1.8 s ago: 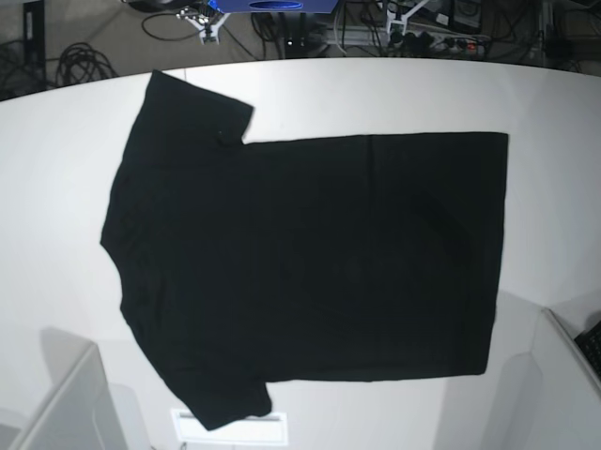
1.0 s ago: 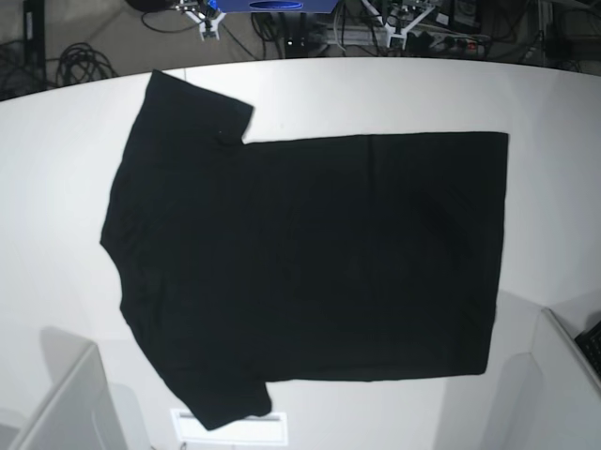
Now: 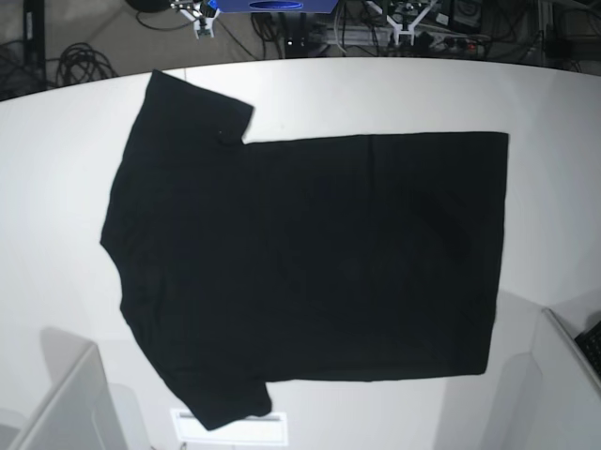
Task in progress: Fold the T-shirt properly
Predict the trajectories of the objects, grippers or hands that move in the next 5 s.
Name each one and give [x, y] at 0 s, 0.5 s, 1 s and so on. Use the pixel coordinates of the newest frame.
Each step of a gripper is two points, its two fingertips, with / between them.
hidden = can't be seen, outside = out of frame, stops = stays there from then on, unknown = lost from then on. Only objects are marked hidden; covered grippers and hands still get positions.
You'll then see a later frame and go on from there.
robot's left gripper: [392, 10]/[392, 10] outside outside outside [467, 7]/[467, 7] [467, 52]/[466, 52] [503, 96]/[502, 96] [535, 110]/[506, 115] [558, 121]/[533, 132] [541, 133]/[520, 147] [508, 153]/[487, 165]
robot's right gripper: [212, 1]/[212, 1] [200, 0]/[199, 0] outside outside [93, 39]/[93, 39] [106, 106]/[106, 105] [116, 131]/[87, 127] [133, 132]/[108, 126] [160, 135]/[135, 133] [157, 134]/[157, 134] [157, 135]/[157, 134]

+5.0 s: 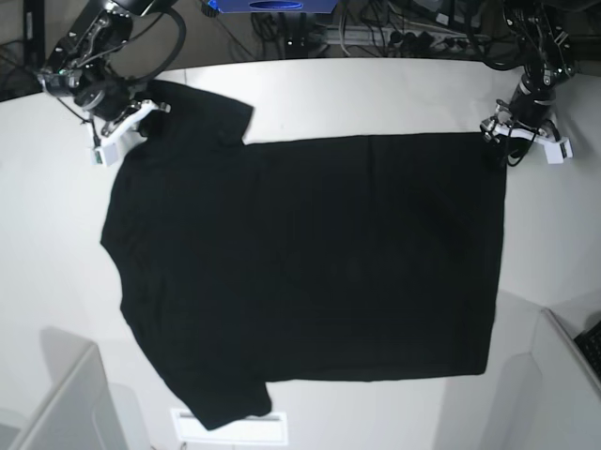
black T-shirt: [294, 254] [290, 238] [285, 221] [284, 221] [284, 232] [288, 246] [289, 257] [291, 261] [292, 264] [293, 268] [294, 269]
robot's left gripper: [508, 153]/[487, 165] [488, 156]/[487, 157] [486, 135]/[485, 135] [484, 135]/[483, 135] [501, 159]/[500, 160] [506, 178]/[505, 179] [507, 186]/[506, 186] [504, 190]/[503, 191] [506, 209]/[506, 209] [510, 214]/[509, 215] [505, 229]/[504, 230]
robot's right gripper: [157, 135]/[157, 134] [155, 134]/[154, 134] [138, 97]/[138, 97] [125, 104]/[124, 104] [110, 146]/[109, 146] [110, 185]/[109, 185] [121, 217]/[120, 217] [143, 234]/[142, 234] [139, 249]/[139, 249] [144, 244]/[143, 243] [142, 250]/[142, 250]

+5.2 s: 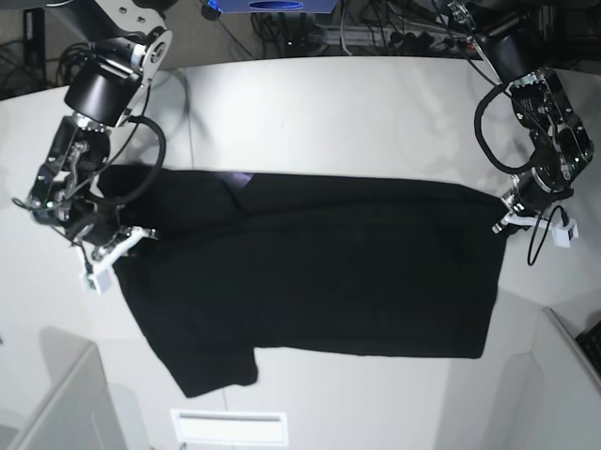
robot's left gripper: [503, 234]/[502, 235] [506, 240]/[505, 241] [494, 248]/[493, 249] [518, 230]/[517, 231] [519, 244]/[518, 245] [513, 255]/[508, 260] [541, 262]/[524, 286] [557, 179]/[539, 199] [549, 169]/[531, 189] [540, 189]/[523, 211] [516, 219]/[497, 238]
robot's right gripper: [145, 257]/[145, 257] [162, 263]/[161, 263] [156, 265]/[155, 265] [158, 263]/[157, 263] [158, 265]/[157, 265] [165, 268]/[146, 264] [117, 258]/[98, 247] [130, 194]/[118, 178] [136, 184]/[126, 167] [151, 196]/[139, 181] [152, 198]/[140, 183]

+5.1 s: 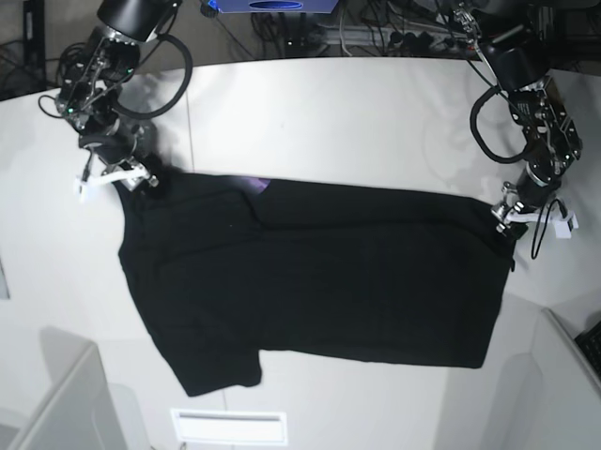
black T-shirt: [302, 276] [302, 276] [302, 271] [304, 243] [306, 202] [305, 184] stops
robot's left gripper: [514, 221]/[496, 241] [503, 229]/[500, 232] [501, 224]/[500, 225] [502, 179]/[501, 180] [516, 134]/[514, 135] [513, 114]/[511, 115] [528, 106]/[502, 119] [599, 107]/[571, 130] [597, 157]/[597, 157] [577, 164]/[577, 165] [584, 160]/[584, 161]
robot's right gripper: [152, 198]/[140, 183] [146, 199]/[134, 185] [133, 194]/[132, 193] [126, 183]/[125, 183] [117, 142]/[116, 141] [119, 120]/[118, 120] [116, 123]/[100, 111] [93, 134]/[77, 121] [131, 169]/[112, 160] [148, 271]/[128, 263] [172, 319]/[148, 307]

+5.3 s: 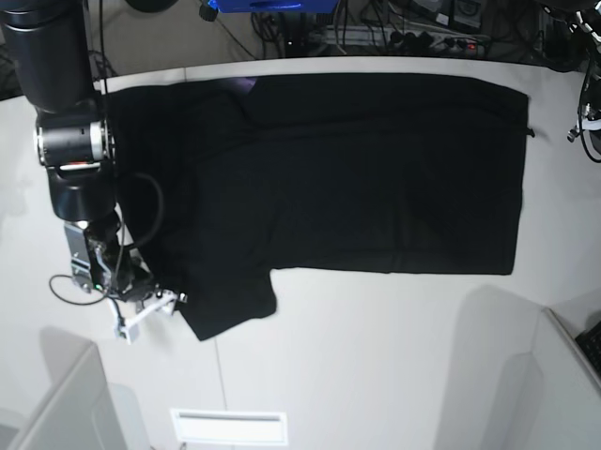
black T-shirt: [305, 184] [305, 184] [305, 184] [305, 184] [305, 184] [305, 184] [305, 184] [304, 182] [305, 180] [307, 174] [307, 164]
robot's left gripper: [599, 154]/[599, 154] [599, 154]/[598, 154] [590, 184]/[575, 195] [571, 244]/[539, 266] [525, 268]/[494, 284] [524, 269]/[493, 284] [500, 273]/[499, 274] [507, 273]/[506, 273] [515, 253]/[514, 253] [528, 257]/[527, 257] [526, 231]/[525, 231]
robot's right gripper: [177, 310]/[151, 301] [193, 308]/[167, 302] [177, 301]/[177, 301] [178, 301]/[178, 301] [178, 301]/[178, 301] [177, 301]/[177, 301] [173, 299]/[172, 299] [163, 302]/[163, 301] [156, 297]/[156, 296] [132, 286]/[132, 285] [114, 260]/[114, 260]

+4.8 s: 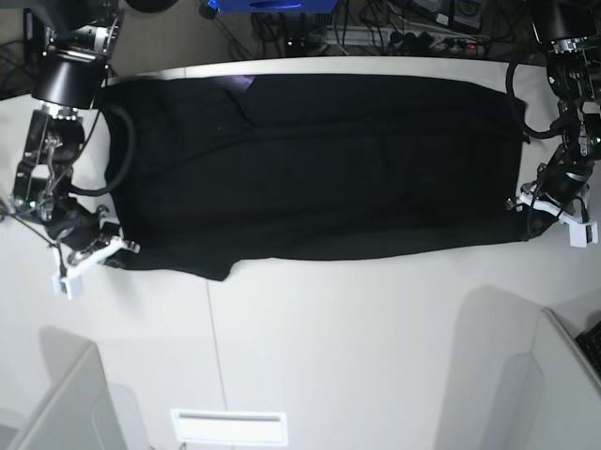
black T-shirt: [308, 170] [307, 156] [305, 142] [306, 137] [306, 133] [306, 132] [306, 132] [306, 132] [306, 133] [307, 135] [307, 174]
robot's left gripper: [521, 239]/[521, 239] [526, 216]/[525, 217] [537, 196]/[536, 196] [532, 164]/[531, 164] [527, 144]/[525, 144] [520, 144]/[519, 144] [573, 147]/[536, 153] [526, 161]/[526, 161] [516, 151]/[515, 151] [498, 136]/[498, 136] [492, 190]/[492, 190]
robot's right gripper: [122, 270]/[121, 270] [116, 248]/[115, 248] [102, 220]/[102, 220] [104, 191]/[104, 191] [113, 154]/[112, 154] [118, 148]/[108, 145] [120, 150]/[101, 145] [132, 174]/[126, 174] [145, 162]/[144, 162] [145, 151]/[145, 151] [144, 205]/[144, 205]

